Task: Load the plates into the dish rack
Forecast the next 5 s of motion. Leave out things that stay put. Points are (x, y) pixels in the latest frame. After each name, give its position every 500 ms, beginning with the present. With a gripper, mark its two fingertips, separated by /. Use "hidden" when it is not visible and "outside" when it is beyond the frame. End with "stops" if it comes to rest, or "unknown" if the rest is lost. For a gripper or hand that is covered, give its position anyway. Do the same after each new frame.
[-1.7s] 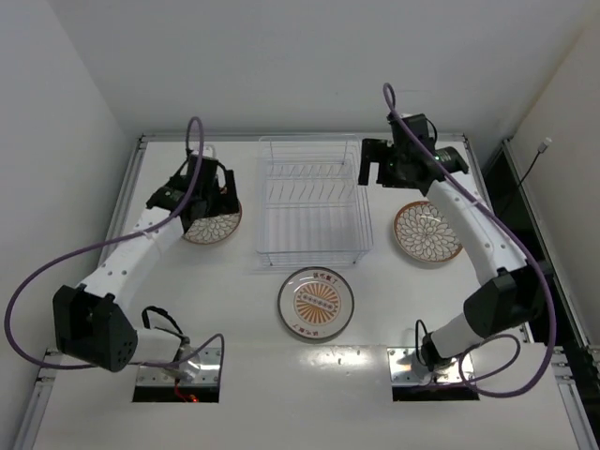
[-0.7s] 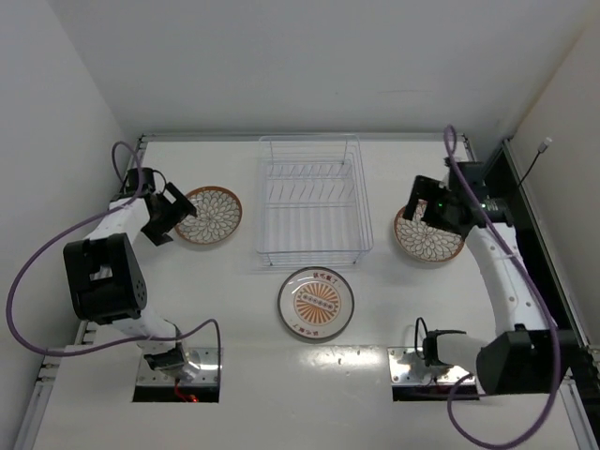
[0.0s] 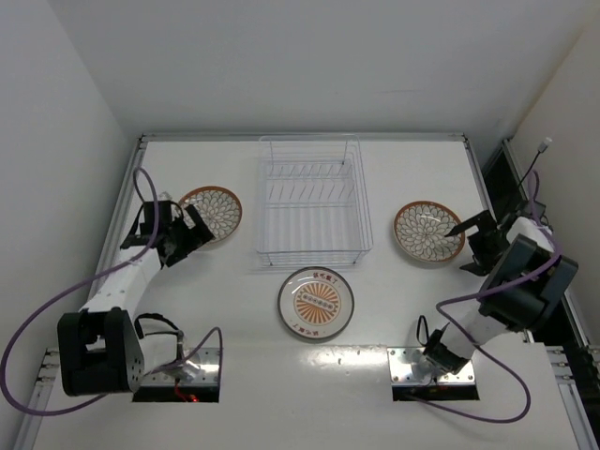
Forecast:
floral plate with brown rim: (428, 232) (429, 224) (432, 218) (413, 196) (380, 166) (359, 157) (348, 162) (342, 162) (337, 167) stops
robot's left gripper: (190, 253)/(215, 237) (200, 248)/(225, 236) (201, 249)/(227, 238) (207, 252)/(232, 241) stops
robot's right gripper: (448, 236)/(461, 264) (446, 239)/(453, 260) (450, 234)/(450, 234) (459, 173)/(459, 173) (389, 142)/(389, 142) (378, 151)/(378, 151) (367, 150)/(367, 150) (356, 152)/(357, 152) (342, 163)/(342, 163) (331, 180)/(344, 177) (332, 162)/(370, 160)

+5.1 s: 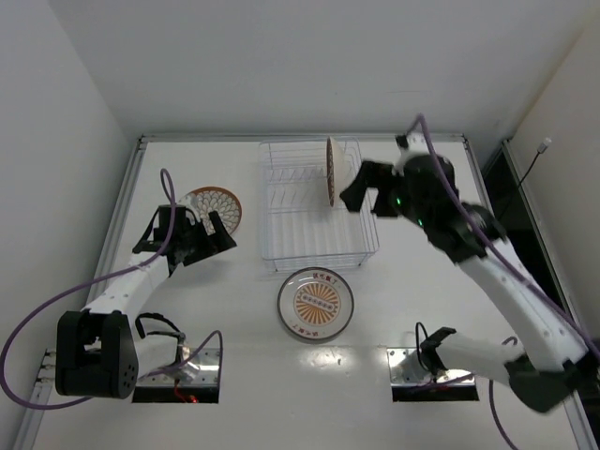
orange sunburst plate: (316, 303) (316, 303) (316, 303) (315, 302) (308, 301) (303, 296) (339, 265) (321, 162) (312, 123) (309, 120) hidden
white wire dish rack: (318, 203) (318, 203) (318, 203) (318, 203) (315, 202) (303, 198) stops
robot's left gripper: (211, 253)/(236, 243) (212, 254)/(237, 244) (211, 253)/(237, 244) (213, 253)/(238, 244) (208, 244)/(235, 236) (223, 253)/(253, 251) (216, 266)/(248, 263) (205, 202)/(242, 194) (207, 202)/(241, 196) (198, 212)/(232, 204) (198, 213)/(232, 205)
robot's right gripper: (341, 194)/(374, 197) (350, 294)/(367, 314) (344, 300)/(361, 322) (340, 304)/(355, 320) (333, 310)/(338, 315) (329, 305)/(329, 305) (372, 270)/(373, 270) (339, 165)/(339, 166) (317, 121)/(317, 121) (313, 125)/(313, 125) (372, 121)/(372, 121)

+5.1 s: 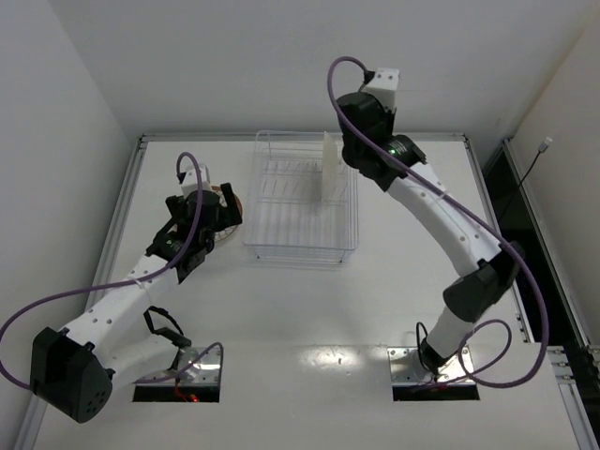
floral plate with brown rim: (329, 167) (329, 167) (329, 167) (329, 167) (329, 167) (329, 167) (329, 167) (329, 167) (342, 167) stops
orange sunburst plate: hidden (358, 144) (350, 155) (343, 163) (339, 170) (340, 169) (340, 169) (340, 169) (355, 165) stops
white wire dish rack: (303, 198) (303, 198) (303, 198) (303, 198) (303, 198) (303, 198) (303, 198) (303, 198) (329, 202) (335, 202) (336, 202)
robot's left gripper: (199, 213)/(233, 205) (199, 214)/(233, 207) (199, 214)/(233, 208) (200, 215)/(234, 208) (200, 215)/(234, 209) (197, 215)/(232, 209) (202, 209)/(236, 207) (197, 217)/(229, 216) (229, 228)/(259, 235) (222, 223)/(252, 229) (228, 224)/(239, 227)
robot's right gripper: (380, 125)/(381, 126) (383, 138)/(383, 138) (366, 153)/(366, 153) (355, 155)/(355, 155) (343, 166)/(348, 165) (340, 151)/(375, 157) (368, 157)/(403, 171) (358, 160)/(391, 171) (370, 170)/(400, 181) (372, 171)/(400, 182) (376, 171)/(403, 183)

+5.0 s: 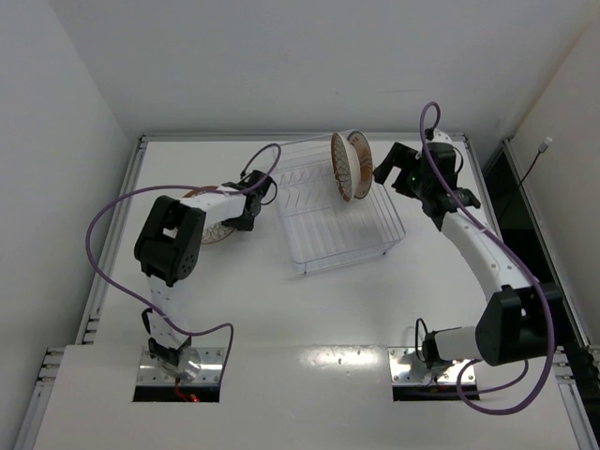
floral plate with brown rim: (207, 215) (197, 218) (255, 162) (307, 154) (320, 156) (312, 160) (309, 167) (312, 170) (315, 172) stops
robot's left gripper: (229, 226)/(237, 227) (225, 227)/(225, 227) (272, 148)/(272, 148) (315, 139)/(315, 138) (327, 145)/(327, 144) (322, 147)/(322, 147) (319, 150)/(319, 150) (320, 156)/(321, 156) (325, 157)/(326, 157) (323, 162)/(324, 162) (319, 163)/(321, 163)
robot's right gripper: (376, 171)/(403, 183) (378, 170)/(405, 182) (383, 170)/(409, 183) (389, 170)/(413, 184) (402, 174)/(424, 189) (407, 179)/(427, 195) stops

